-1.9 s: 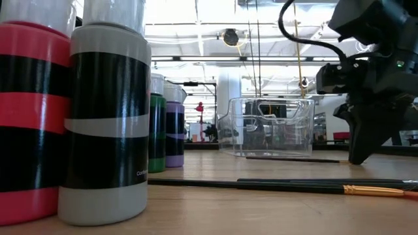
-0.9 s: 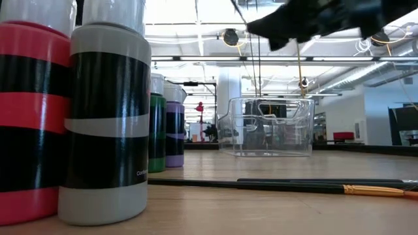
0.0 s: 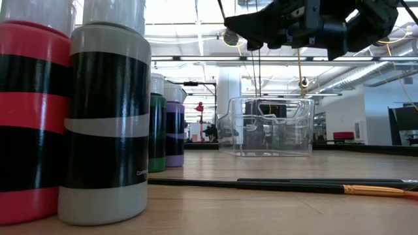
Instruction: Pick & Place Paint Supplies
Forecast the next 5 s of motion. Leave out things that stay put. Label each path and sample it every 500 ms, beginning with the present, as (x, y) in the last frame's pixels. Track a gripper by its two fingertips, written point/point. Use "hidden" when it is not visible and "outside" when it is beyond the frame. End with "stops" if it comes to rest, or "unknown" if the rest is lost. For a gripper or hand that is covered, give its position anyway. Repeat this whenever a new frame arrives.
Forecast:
robot's left gripper: outside outside outside outside outside (133, 30)/(133, 30) (135, 71)/(135, 71) (138, 91)/(138, 91) (143, 67)/(143, 65) (125, 14)/(124, 13) (125, 21)/(125, 21)
robot's right gripper: (225, 21)/(225, 21) (225, 22)/(225, 22) (225, 20)/(225, 20) (224, 34)/(222, 35) (224, 40)/(222, 45) (227, 34)/(224, 39) (228, 35)/(224, 40) (228, 36)/(224, 41) (228, 39)/(225, 43) (229, 41)/(225, 46) (231, 37)/(226, 42)

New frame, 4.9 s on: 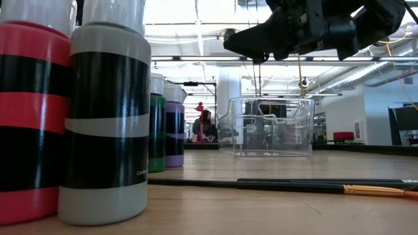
black paintbrush with silver ferrule: (332, 181) (332, 181) (332, 181) (332, 181) (332, 181) (332, 181) (332, 181) (332, 181) (332, 181) (294, 160) (284, 157)
thick black paintbrush: (371, 184) (371, 184) (371, 184) (371, 184) (371, 184) (371, 184) (371, 184) (371, 184) (371, 184) (364, 143) (275, 31)
robot's left gripper: (122, 19)/(121, 19) (128, 41)/(128, 41) (128, 42)/(128, 41) (128, 43)/(128, 43) (128, 42)/(128, 42) (128, 43)/(128, 43) (128, 43)/(128, 43) (128, 43)/(128, 43) (128, 43)/(128, 43) (128, 44)/(128, 43) (127, 37)/(127, 37)
robot's right gripper: (229, 39)/(225, 44) (248, 51)/(243, 52) (327, 60)/(315, 66) outside outside outside outside outside outside outside (307, 37)/(307, 37)

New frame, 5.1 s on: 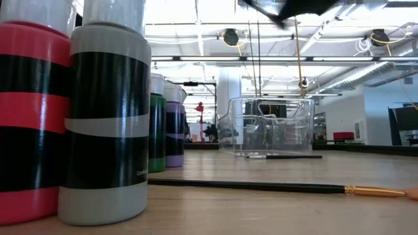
thick black paintbrush: (253, 6) (198, 20) hidden (209, 154) stops
fan paintbrush with orange bristles: (282, 187) (282, 187) (282, 187) (282, 187) (282, 187) (282, 187) (282, 187) (281, 187) (279, 174) (281, 142) (242, 31)
robot's left gripper: (127, 37)/(127, 37) (128, 39)/(128, 39) (130, 30)/(130, 29) (127, 30)/(126, 30) (113, 20)/(112, 19) (114, 21)/(113, 20) (114, 22)/(113, 22) (114, 24)/(113, 24) (114, 26)/(114, 26) (114, 26)/(114, 26) (115, 18)/(114, 18)
robot's right gripper: (271, 22)/(271, 22) (221, 53)/(221, 53) (220, 38)/(220, 38) (231, 62)/(231, 62) (278, 43)/(276, 45) (387, 107)/(351, 124) outside/(405, 197) outside outside (391, 165)/(391, 165) (290, 55)/(290, 55)

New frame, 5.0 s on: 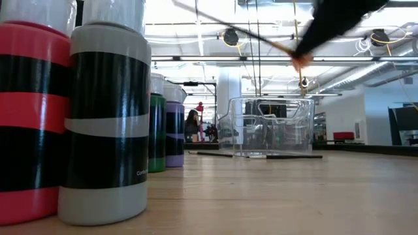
fan paintbrush with orange bristles: (242, 31) (178, 8) (187, 1) (189, 0) (187, 0) (189, 0) (182, 0) hidden hidden hidden hidden
robot's left gripper: (115, 18)/(114, 18) (124, 14)/(123, 14) (131, 4)/(129, 1) outside outside outside outside outside (129, 25)/(129, 25) (141, 77)/(141, 77) (144, 91)/(145, 91)
robot's right gripper: (290, 55)/(290, 55) (201, 44)/(201, 44) (199, 30)/(199, 30) (198, 27)/(198, 27) (198, 29)/(198, 29) (197, 27)/(197, 27) (198, 33)/(198, 34) (219, 58)/(219, 62) (267, 63)/(263, 65) (274, 59)/(269, 62) (274, 60)/(269, 62)

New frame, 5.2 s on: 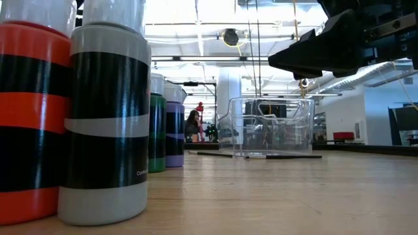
clear plastic bin: (266, 127) (266, 127) (266, 127) (266, 127) (265, 127) (261, 128) (258, 129) stops
robot's left gripper: (145, 89)/(146, 89) (141, 64)/(141, 63) (101, 39)/(101, 39) (91, 19)/(91, 19) (85, 13)/(85, 13) (85, 12)/(85, 12) (85, 12)/(85, 12) (85, 15)/(85, 15) (86, 17)/(85, 17) stops
robot's right gripper: (274, 60)/(269, 62) (275, 63)/(270, 65) (275, 64)/(271, 67) (272, 41)/(269, 44) (265, 103)/(265, 103) (259, 118)/(259, 118) (253, 116)/(253, 116) (244, 94)/(244, 94) (305, 120)/(304, 119) (322, 137)/(318, 130) (322, 150)/(318, 142)

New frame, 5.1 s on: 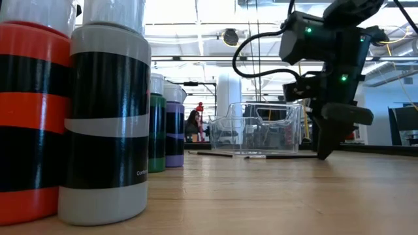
robot's left gripper: (86, 19)/(85, 19) (86, 19)/(85, 19) (86, 20)/(85, 20) (86, 20)/(85, 20) (86, 20)/(85, 20) (86, 20)/(85, 20) (86, 20)/(85, 19) outside outside outside (156, 2)/outside
robot's right gripper: (320, 151)/(316, 144) (322, 153)/(317, 152) (341, 156)/(335, 156) (315, 152)/(316, 151) (322, 169)/(322, 167) (331, 170)/(331, 170) (301, 119)/(301, 119) (257, 56)/(257, 56) outside outside outside

